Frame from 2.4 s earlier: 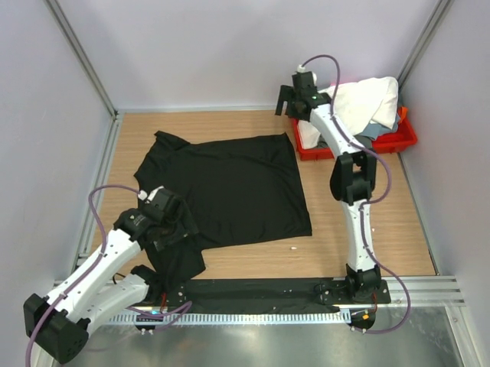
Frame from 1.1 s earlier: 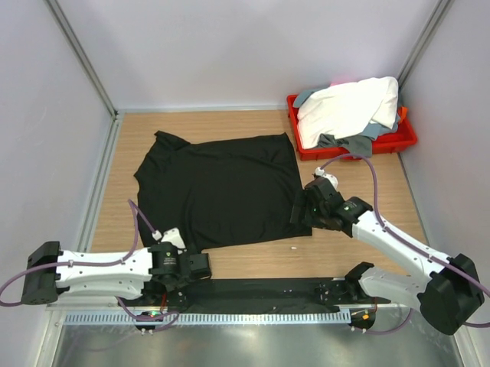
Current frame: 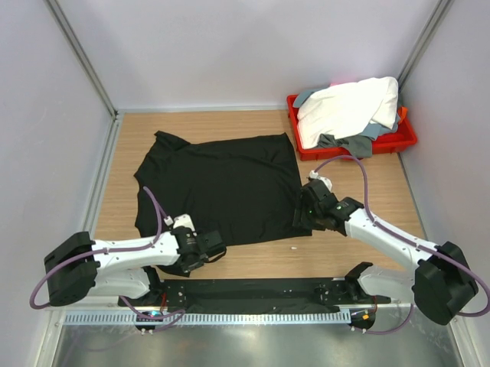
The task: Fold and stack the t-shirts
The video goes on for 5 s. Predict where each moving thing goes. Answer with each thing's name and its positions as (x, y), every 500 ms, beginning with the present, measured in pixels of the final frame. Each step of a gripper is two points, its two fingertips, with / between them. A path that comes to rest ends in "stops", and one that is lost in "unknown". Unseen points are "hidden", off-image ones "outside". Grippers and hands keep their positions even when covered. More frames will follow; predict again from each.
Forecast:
black t-shirt: (217, 195) (217, 195) (217, 195) (217, 195) (217, 195) (217, 193) (217, 190) (216, 186) (217, 182) stops
robot's left gripper: (194, 262)/(194, 262) (193, 257)/(193, 257) (187, 259)/(188, 258) (181, 260)/(181, 259) (180, 260)/(181, 260) (180, 256)/(181, 256) (180, 238)/(182, 238) (181, 216)/(183, 216) (188, 196)/(189, 196) (178, 180)/(183, 181) (153, 194)/(173, 191)
robot's right gripper: (293, 222)/(307, 225) (297, 226)/(314, 231) (300, 233)/(307, 235) (304, 231)/(308, 232) (300, 231)/(314, 235) (304, 235)/(305, 235) (299, 209)/(300, 209) (296, 184)/(296, 184) (295, 175)/(295, 175) (292, 173)/(295, 174) (289, 172)/(313, 178)

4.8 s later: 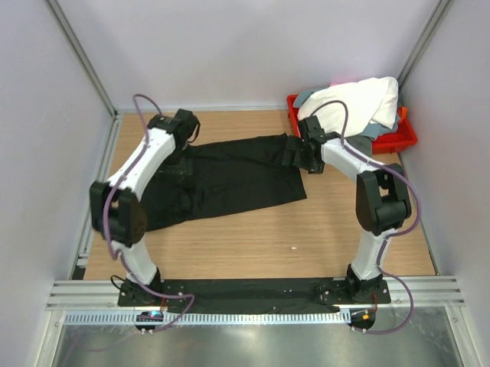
robot's left gripper: (157, 181)/(180, 181) (171, 227)/(188, 221) (179, 215)/(193, 209) (185, 209)/(186, 209) (171, 197)/(171, 196) (146, 185)/(157, 182) (156, 220)/(174, 212) (165, 213)/(165, 213) (139, 196)/(149, 193) (138, 217)/(159, 207) (153, 233)/(169, 220)
robot's right gripper: (286, 167)/(308, 172) (289, 188)/(312, 194) (287, 191)/(309, 197) (286, 191)/(308, 196) (285, 191)/(307, 197) (285, 193)/(307, 199) (286, 191)/(308, 196) (286, 191)/(308, 197) (285, 192)/(307, 197) (286, 192)/(309, 197) (296, 196)/(303, 197)

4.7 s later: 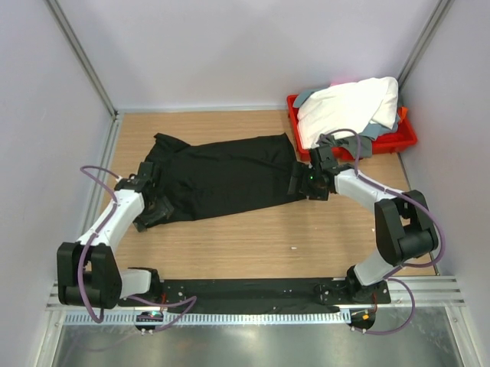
black t-shirt: (217, 180) (217, 180) (217, 180) (217, 180) (218, 183) (223, 191) (223, 191) (223, 191) (223, 191) (223, 199) (224, 201)
robot's left gripper: (147, 229)/(166, 217) (151, 227)/(167, 213) (136, 205)/(154, 191) (134, 212)/(154, 198) (136, 214)/(156, 202) (149, 181)/(167, 170) (180, 139)/(192, 131) (193, 138)/(197, 135) (187, 138)/(187, 137) (168, 155)/(169, 155) (168, 168)/(169, 168)
robot's right gripper: (288, 192)/(309, 197) (302, 202)/(302, 202) (302, 201)/(325, 209) (301, 194)/(309, 196) (304, 211)/(305, 211) (287, 223)/(311, 230) (287, 215)/(312, 221) (285, 216)/(311, 221) (281, 198)/(307, 202) (279, 148)/(303, 154) (281, 167)/(300, 169)

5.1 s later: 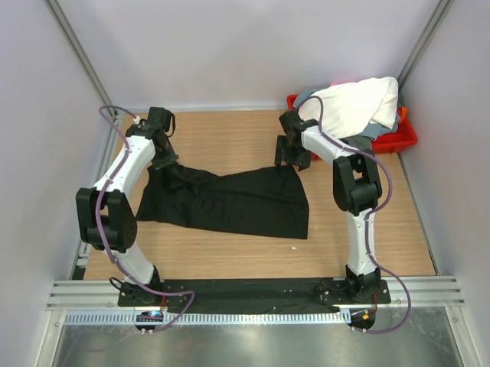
black t-shirt: (224, 201) (224, 201) (222, 196) (219, 184) (221, 181) (224, 185) (225, 189) (225, 190) (225, 190) (225, 190) (220, 190)
robot's left gripper: (168, 168)/(169, 168) (168, 169)/(168, 169) (149, 166)/(149, 166) (159, 137)/(159, 137) (165, 137)/(165, 137) (170, 160)/(170, 160) (167, 171)/(167, 170) (161, 190)/(168, 189) (156, 194)/(170, 189) (170, 205)/(177, 202) (174, 168)/(180, 166)
robot's right gripper: (281, 168)/(299, 170) (285, 167)/(289, 168) (281, 157)/(281, 157) (282, 134)/(283, 134) (286, 129)/(287, 129) (289, 144)/(290, 144) (295, 151)/(296, 151) (293, 168)/(306, 171) (286, 154)/(307, 158) (266, 168)/(284, 170) (247, 212)/(267, 210)

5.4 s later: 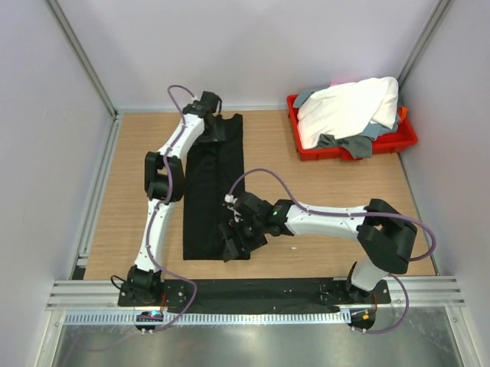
black t-shirt: (217, 190) (217, 190) (217, 190) (217, 190) (217, 190) (218, 190) (225, 197) (227, 190) (228, 181) stops
robot's left gripper: (202, 146)/(221, 143) (181, 113)/(210, 109) (165, 232)/(190, 222) (172, 255)/(192, 243) (175, 259)/(187, 250) (184, 252)/(184, 251) (199, 259)/(199, 259) (204, 234)/(206, 234) (200, 199)/(202, 198) (215, 238)/(228, 237) (232, 240)/(244, 241)
robot's right gripper: (225, 258)/(245, 250) (238, 221)/(261, 216) (254, 243)/(273, 243) (245, 257)/(257, 258) (243, 257)/(251, 257) (246, 257)/(248, 257) (268, 262)/(268, 262) (255, 236)/(255, 236) (252, 191)/(252, 191) (263, 217)/(263, 217) (266, 224)/(266, 224)

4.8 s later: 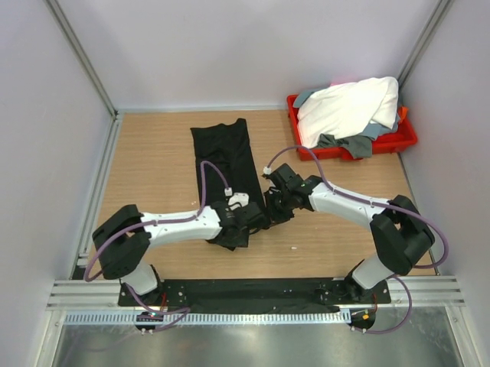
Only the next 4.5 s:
black t-shirt: (228, 181) (229, 183) (229, 185) (230, 189) (230, 193) (228, 180) (229, 174) stops
robot's left gripper: (228, 242)/(241, 243) (226, 241)/(235, 243) (226, 242)/(227, 242) (224, 255)/(225, 255) (218, 257)/(218, 257) (205, 220)/(205, 220) (203, 192)/(204, 192) (203, 180)/(203, 180) (199, 177)/(199, 177) (182, 150)/(201, 146)
robot's right gripper: (266, 225)/(267, 225) (266, 224)/(266, 224) (267, 226)/(267, 226) (266, 249)/(266, 249) (268, 238)/(268, 238) (258, 193)/(258, 193) (255, 169)/(255, 169) (254, 165)/(255, 165) (249, 159)/(249, 159) (248, 150)/(262, 150)

